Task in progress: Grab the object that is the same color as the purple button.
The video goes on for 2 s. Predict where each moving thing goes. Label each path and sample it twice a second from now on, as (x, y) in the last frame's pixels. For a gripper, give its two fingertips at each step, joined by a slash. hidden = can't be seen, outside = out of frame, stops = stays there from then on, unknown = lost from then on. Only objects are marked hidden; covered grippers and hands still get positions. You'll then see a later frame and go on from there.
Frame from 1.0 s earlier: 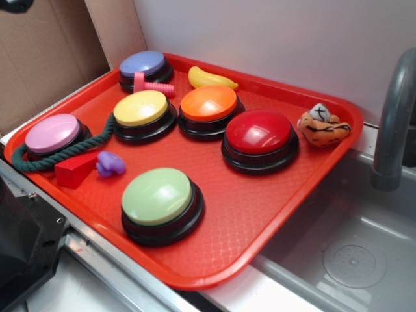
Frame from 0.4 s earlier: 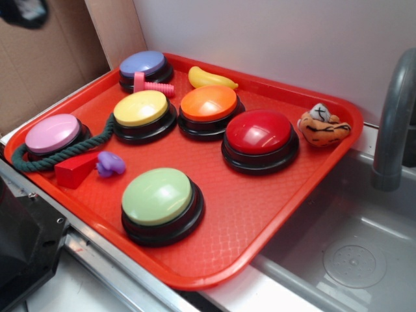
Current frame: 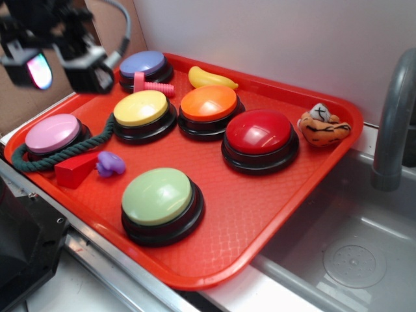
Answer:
small purple toy: (110, 164) (110, 164) (110, 164) (109, 160) (102, 140)
red wedge block: (76, 169) (76, 169) (76, 169) (83, 161) (82, 160)
robot's right gripper: (50, 90)/(98, 93) (71, 140)/(125, 133) (82, 169)/(133, 156) (94, 177)/(132, 166) (93, 166)/(126, 158)

